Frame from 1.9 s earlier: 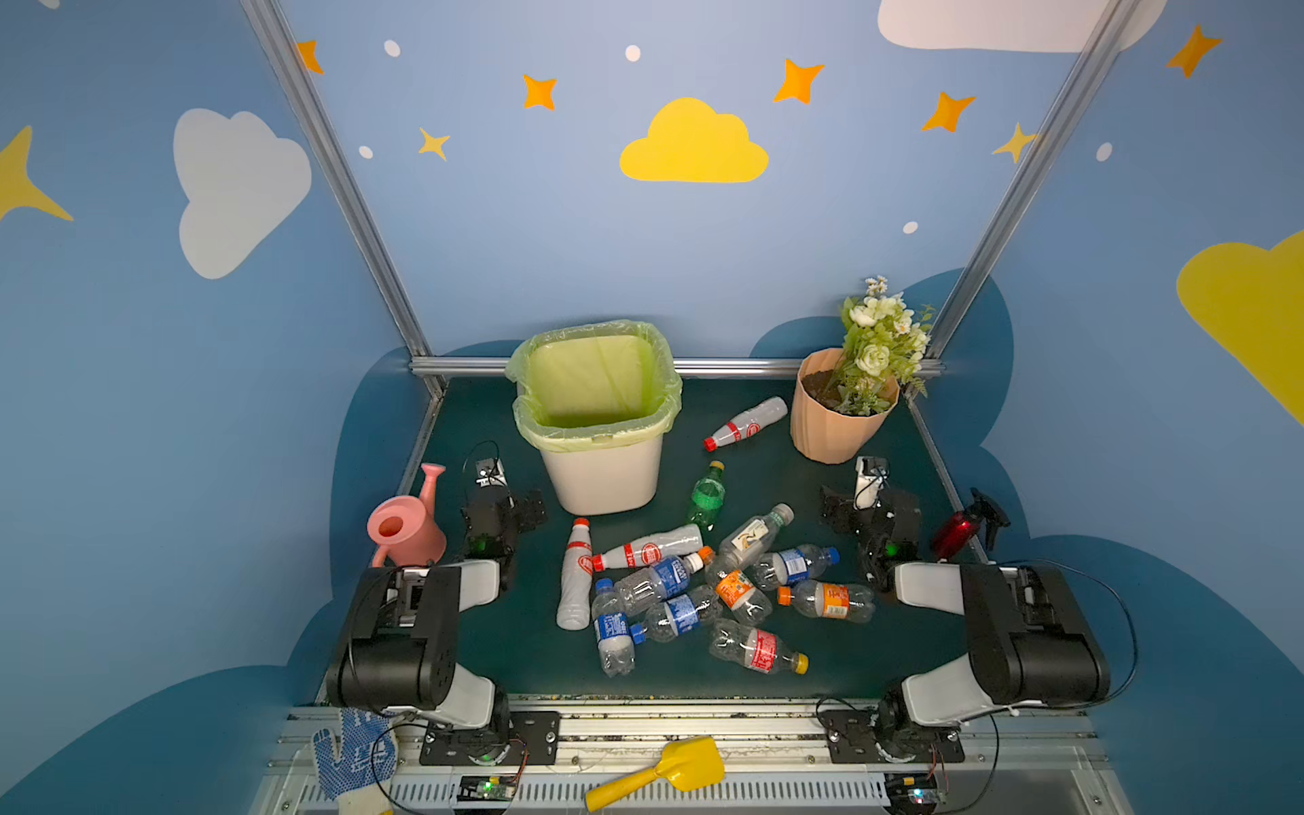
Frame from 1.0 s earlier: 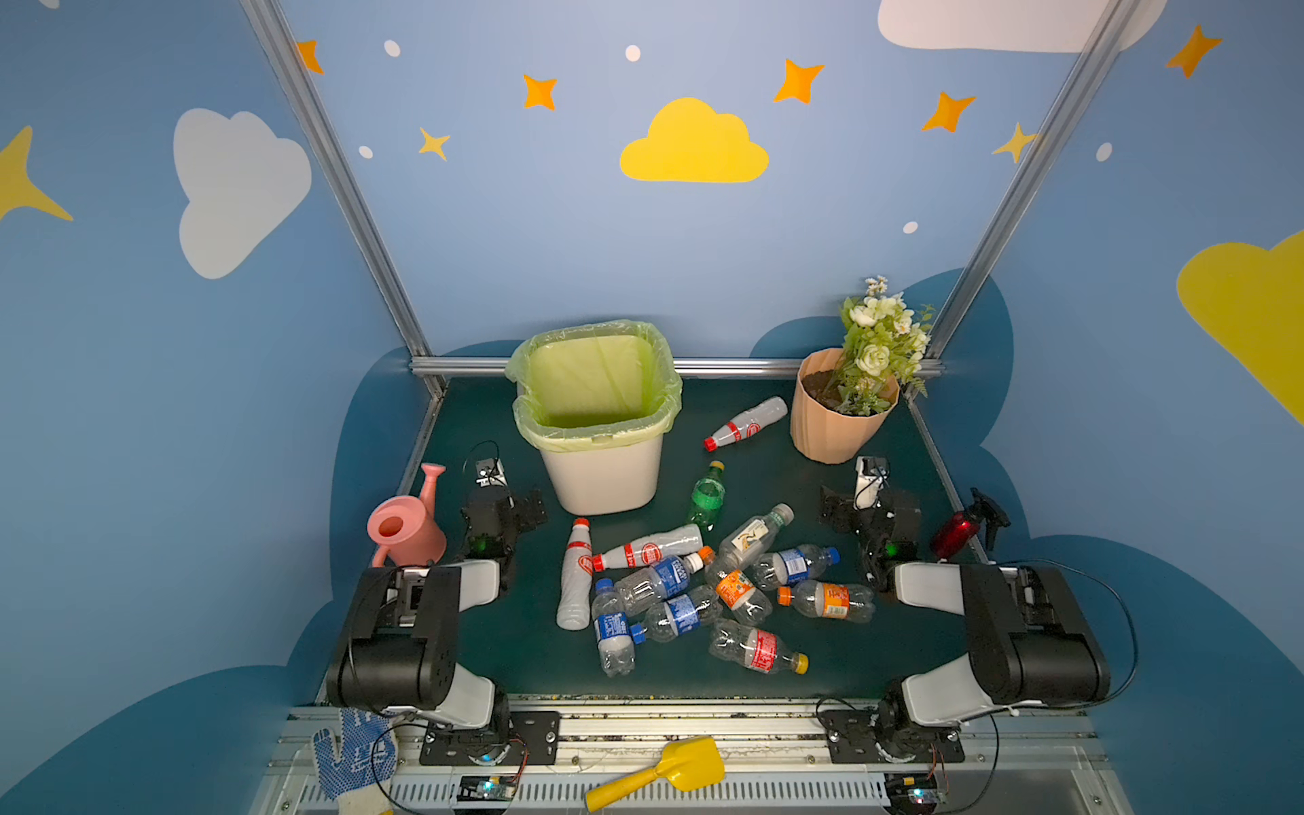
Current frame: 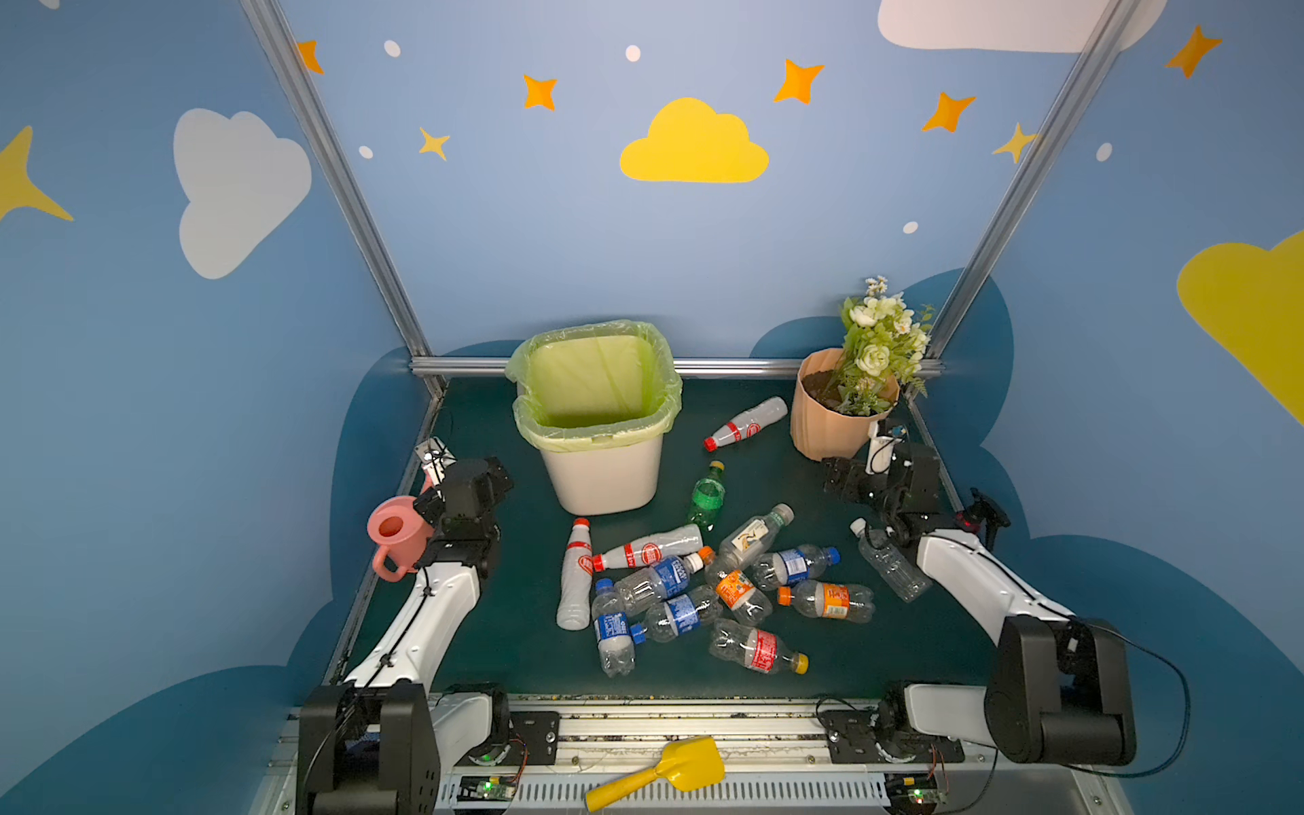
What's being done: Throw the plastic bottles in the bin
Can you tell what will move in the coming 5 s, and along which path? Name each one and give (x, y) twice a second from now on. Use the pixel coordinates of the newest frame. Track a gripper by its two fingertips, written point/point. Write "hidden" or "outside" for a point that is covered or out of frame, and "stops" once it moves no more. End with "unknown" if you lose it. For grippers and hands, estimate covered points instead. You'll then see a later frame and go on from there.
white bottle with red cap: (748, 424) (748, 424) (748, 424) (748, 424) (747, 423) (746, 422) (747, 423) (743, 403) (747, 363) (743, 314) (650, 326)
left gripper: (454, 458)/(495, 458) (411, 430)/(456, 426) (416, 418)/(462, 414) (424, 414)/(471, 410) (433, 414)/(480, 411) (438, 414)/(485, 412) (440, 414)/(486, 412) (436, 415)/(482, 412) (433, 417)/(480, 414) stops
right gripper: (821, 463)/(850, 454) (782, 444)/(805, 430) (750, 424)/(773, 439) (740, 412)/(761, 438) (742, 408)/(761, 434) (741, 408)/(758, 432) (739, 412)/(759, 430) (734, 399)/(754, 417) (733, 365)/(755, 385) (722, 326)/(747, 348) (631, 348)/(659, 369)

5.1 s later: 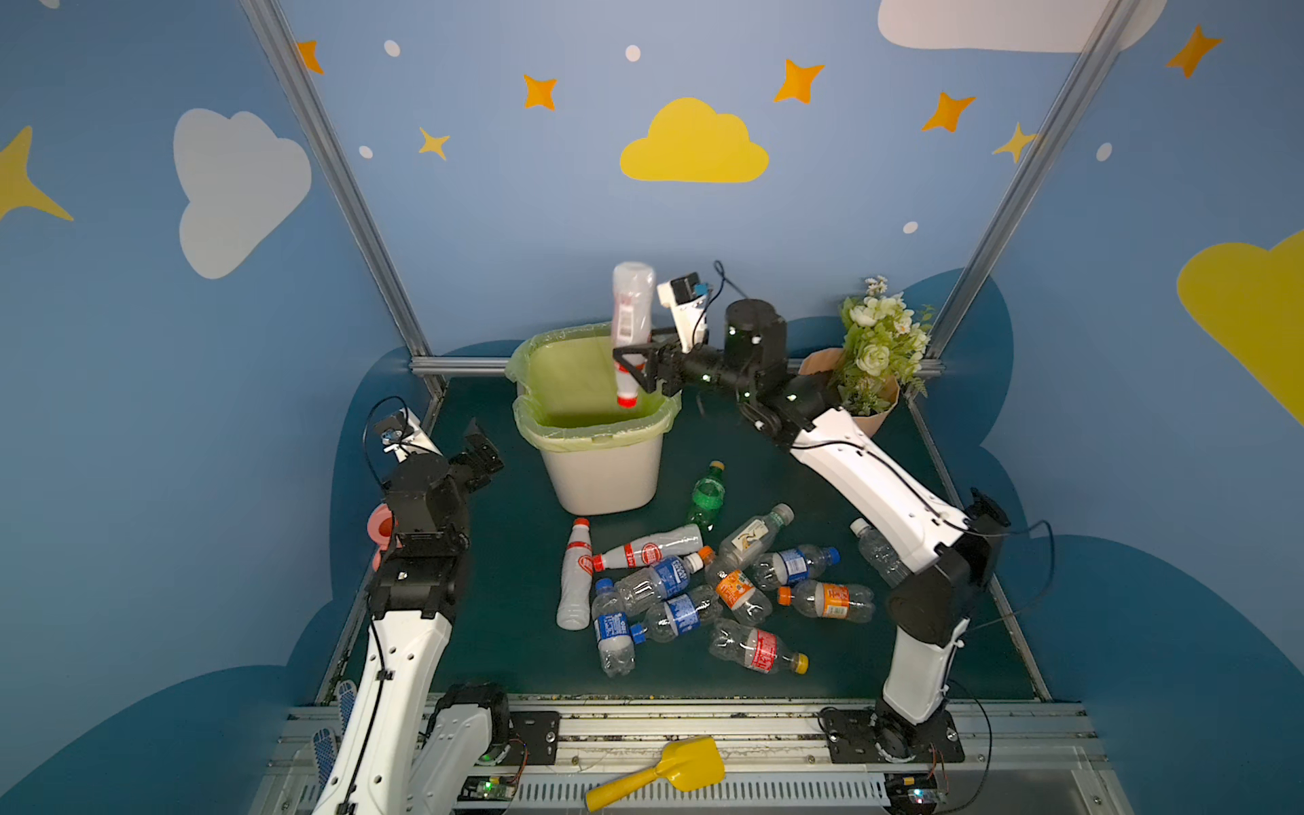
white bottle with red cap: (632, 328) (615, 430) hidden hidden hidden hidden hidden hidden hidden hidden hidden
white bottle with red cap: (577, 577) (577, 577) (577, 577) (577, 577) (577, 577) (576, 577) (566, 579) (562, 573) (532, 534) (452, 405) (546, 315)
left gripper: (426, 422)/(473, 420) (422, 436)/(473, 432) (467, 491)/(515, 487) (542, 561)/(586, 558) (555, 578)/(597, 579) (556, 583)/(596, 585) (550, 585)/(587, 587) (546, 579)/(583, 577) (518, 544)/(554, 536) (444, 444)/(487, 432) (529, 358)/(572, 350)
right gripper: (613, 352)/(642, 373) (709, 316)/(766, 283) (782, 414)/(799, 440) (794, 432)/(808, 463) (799, 433)/(814, 463) (801, 434)/(815, 465) stops

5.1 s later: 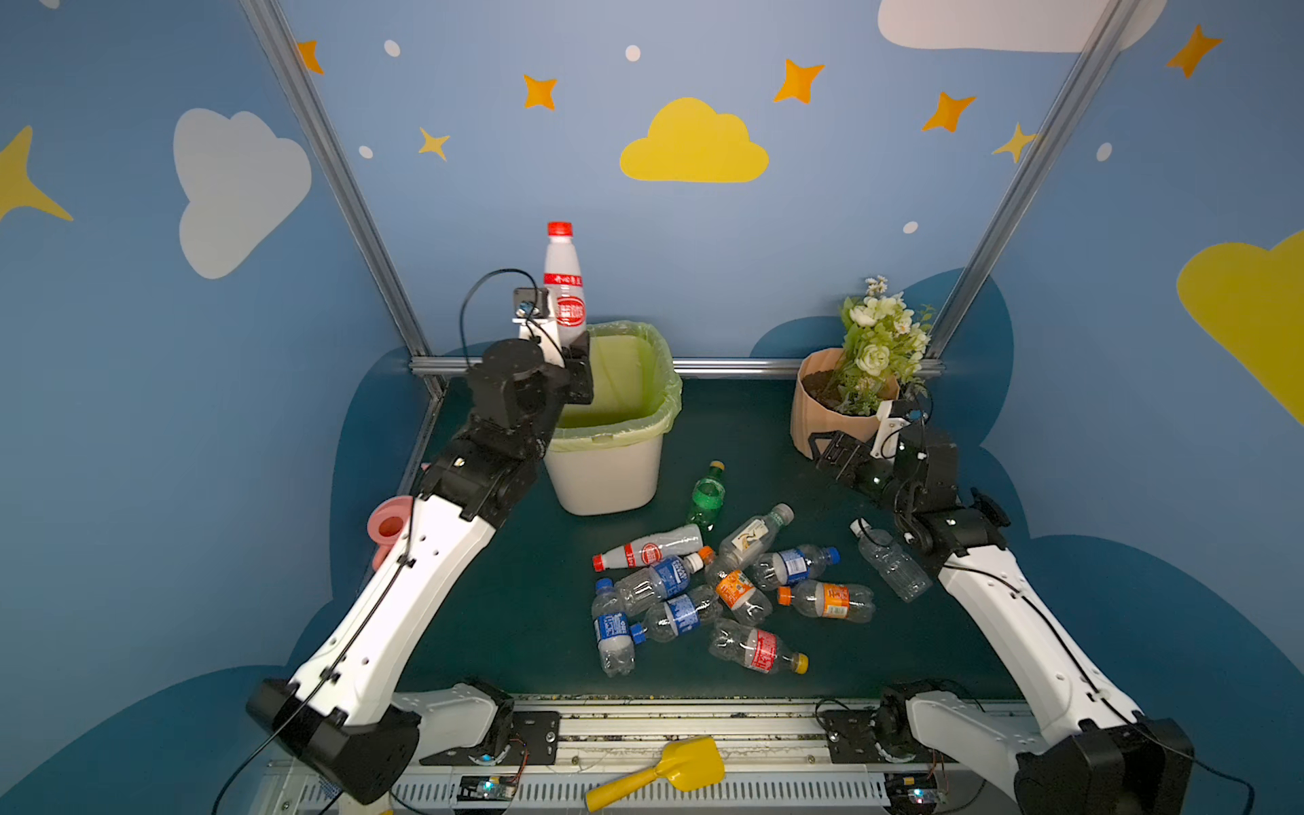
white bottle with red cap: (564, 297) (601, 422) stops
left gripper: (546, 340)/(589, 334) (530, 342)/(597, 336) (503, 359)/(568, 355) (575, 440)/(620, 459) (631, 506)/(657, 542) (642, 530)/(654, 566) stops
right gripper: (811, 436)/(823, 467) (817, 436)/(829, 467) (819, 436)/(831, 467) (820, 437)/(832, 468) (822, 439)/(834, 469) (827, 442)/(837, 471) (831, 446)/(841, 475) (835, 448)/(846, 477) stops

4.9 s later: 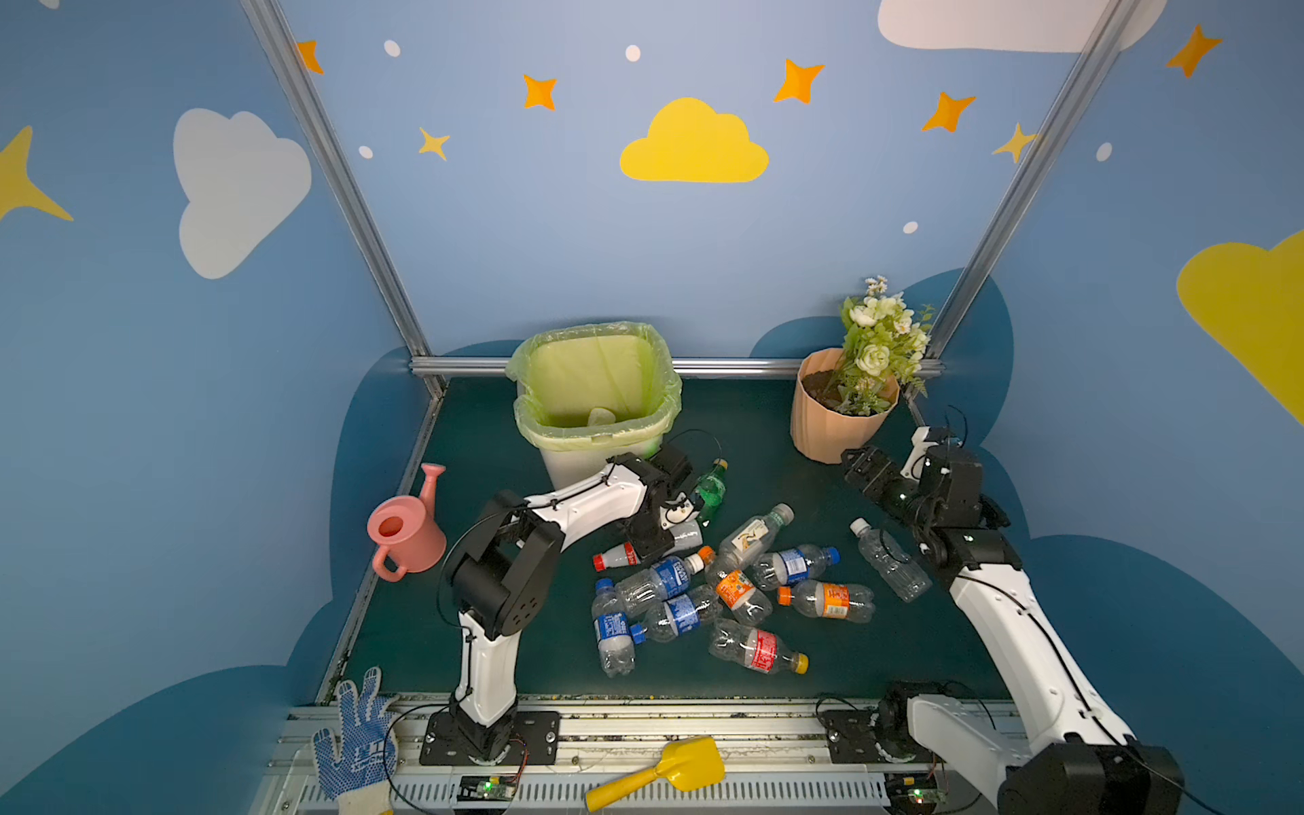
white bottle with red cap: (650, 546) (652, 538) (656, 526) (677, 503) (683, 414) (627, 344) (628, 416) (626, 424) stops
left gripper: (646, 530)/(654, 560) (644, 522)/(654, 552) (644, 513)/(656, 542) (654, 499)/(672, 526) (656, 430)/(681, 446) (604, 366)/(640, 372) (589, 338)/(642, 348) (571, 364)/(630, 372) (557, 389)/(616, 395) (544, 412)/(601, 418) (527, 420)/(582, 426)
right gripper: (841, 452)/(850, 479) (844, 452)/(852, 479) (846, 452)/(854, 479) (848, 452)/(854, 479) (848, 452)/(854, 479) (848, 451)/(854, 479) (850, 450)/(856, 479) (844, 459)/(853, 485) (806, 476)/(825, 502) (746, 499)/(780, 528) (736, 512)/(772, 536)

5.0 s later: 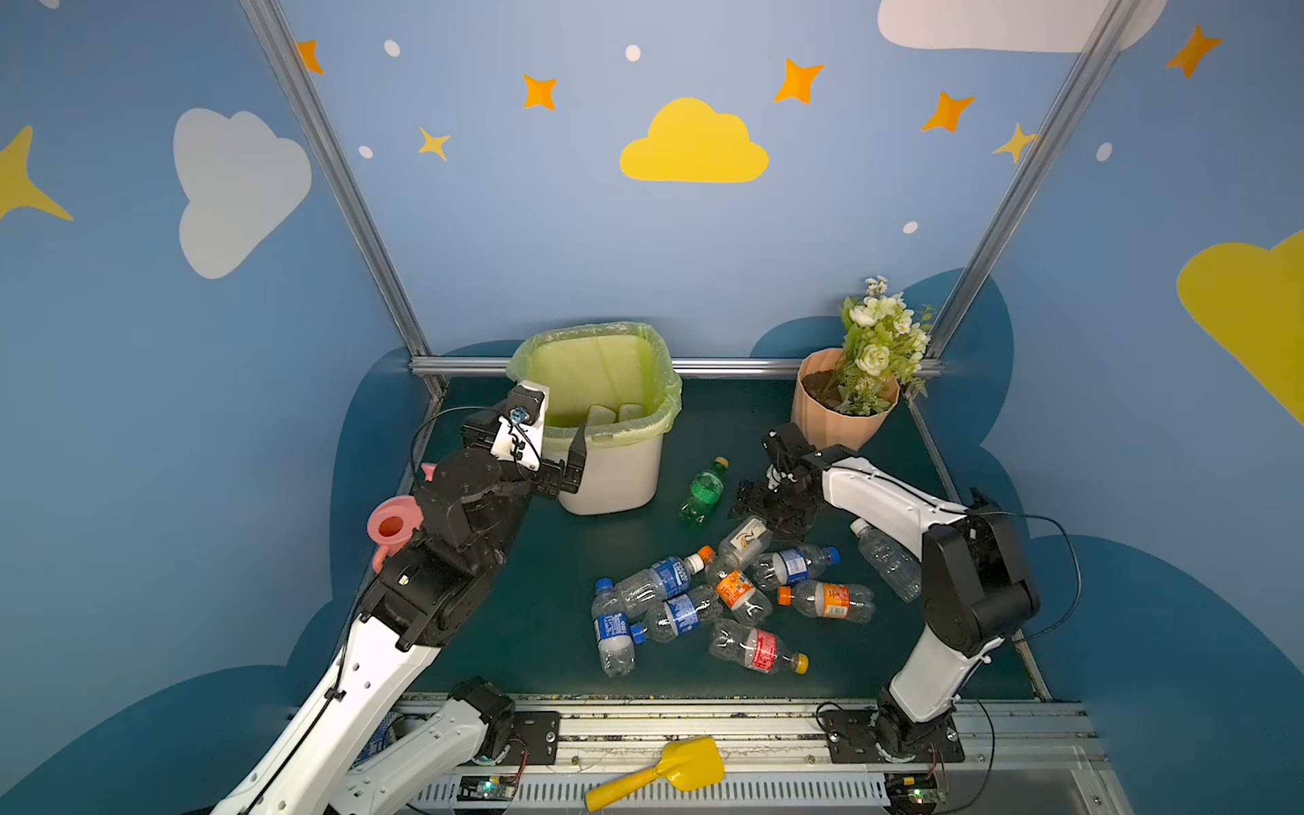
clear bottle with white label: (750, 538) (746, 538) (746, 536) (758, 500) (784, 403) (765, 304) (584, 423) (568, 420) stops
left gripper: (528, 420)/(583, 426) (518, 422)/(573, 428) (515, 425)/(570, 429) (513, 426)/(568, 431) (502, 430)/(556, 433) (453, 441)/(502, 437) (459, 444)/(510, 440) (487, 444)/(535, 443) (548, 455)/(592, 461) (607, 472)/(646, 485) (655, 525)/(680, 547)
right gripper: (736, 511)/(772, 536) (736, 518)/(768, 536) (738, 516)/(767, 533) (748, 483)/(775, 500) (765, 394)/(791, 418) (746, 294)/(773, 331) (633, 359)/(659, 388) (818, 357)/(839, 402) (839, 440)/(867, 481) (858, 512)/(891, 550) (861, 512)/(893, 550)

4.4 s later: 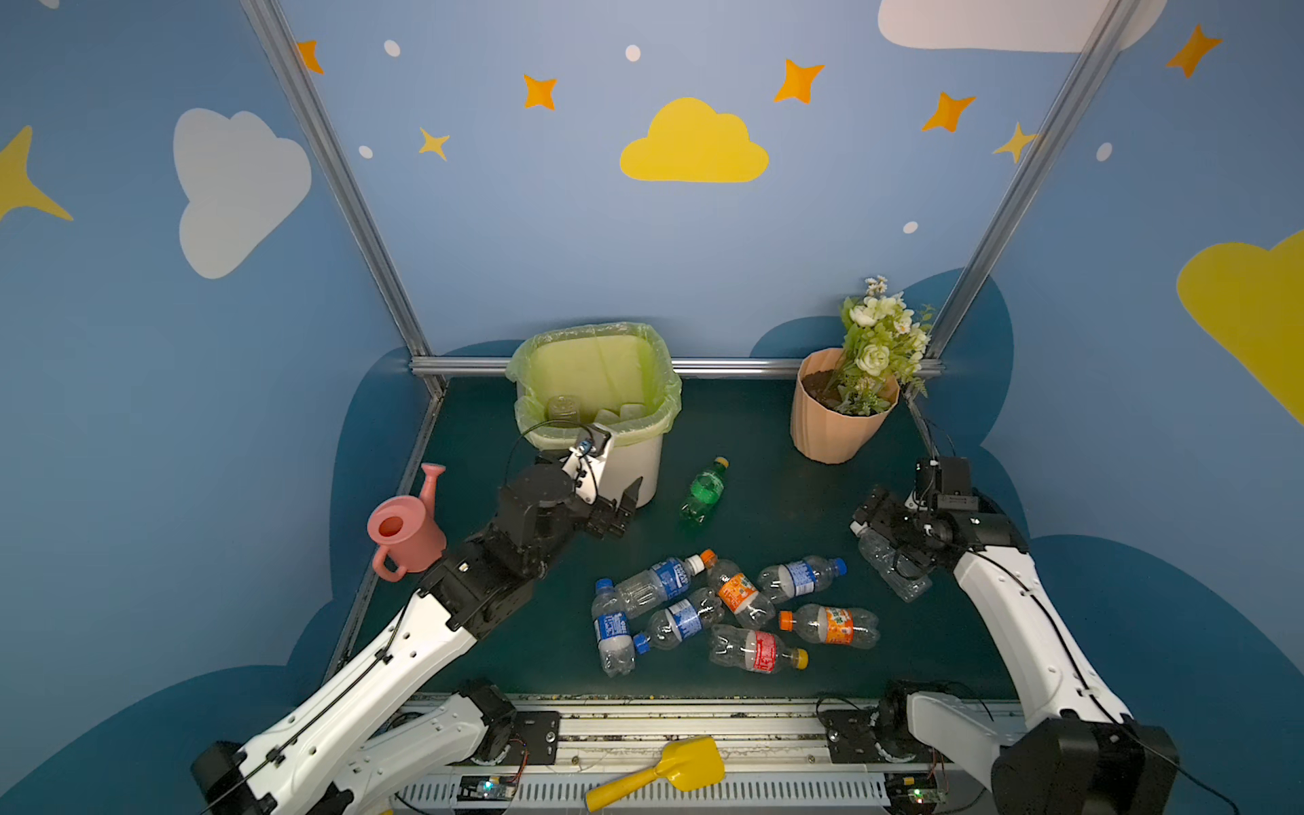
red-label bottle with yellow cap: (756, 650) (756, 650) (756, 650) (756, 650) (757, 656) (759, 657) (765, 643) (780, 590) (756, 497) hidden hidden
left gripper: (601, 465)/(642, 477) (649, 518)/(675, 539) (696, 570)/(708, 600) (744, 623)/(742, 662) (747, 635)/(745, 672) (748, 639)/(746, 675) (751, 626)/(751, 663) (759, 579)/(765, 614) (712, 488)/(731, 518) (647, 419)/(685, 437) (582, 351)/(640, 356)

